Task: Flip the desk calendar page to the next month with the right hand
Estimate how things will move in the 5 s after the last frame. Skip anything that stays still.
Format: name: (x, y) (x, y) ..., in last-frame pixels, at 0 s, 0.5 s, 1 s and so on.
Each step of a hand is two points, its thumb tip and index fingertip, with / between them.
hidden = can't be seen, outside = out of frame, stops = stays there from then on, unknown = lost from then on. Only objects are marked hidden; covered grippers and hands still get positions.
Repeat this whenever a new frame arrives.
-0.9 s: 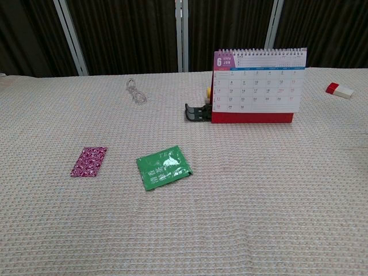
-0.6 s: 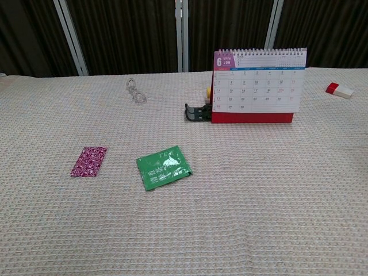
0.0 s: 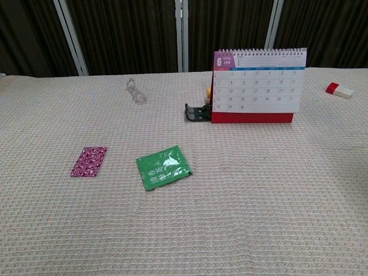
desk calendar with red base: (258, 86) (258, 86) (258, 86) (258, 86) (255, 85) (240, 81) (235, 74) (236, 65) (237, 61) (237, 75) (237, 84)
black plastic clamp holder: (200, 113) (200, 113) (200, 113) (200, 113) (198, 112) (187, 110) (183, 110) stops
right robot hand: outside (297, 97)/(296, 121) (281, 114)/(276, 120) (285, 113)/(276, 113) (283, 108)/(273, 108) (261, 98)/(249, 98) (248, 70)/(237, 70) (250, 29)/(243, 29) (262, 14)/(261, 22) (264, 31)/(265, 43) (271, 14)/(271, 21)

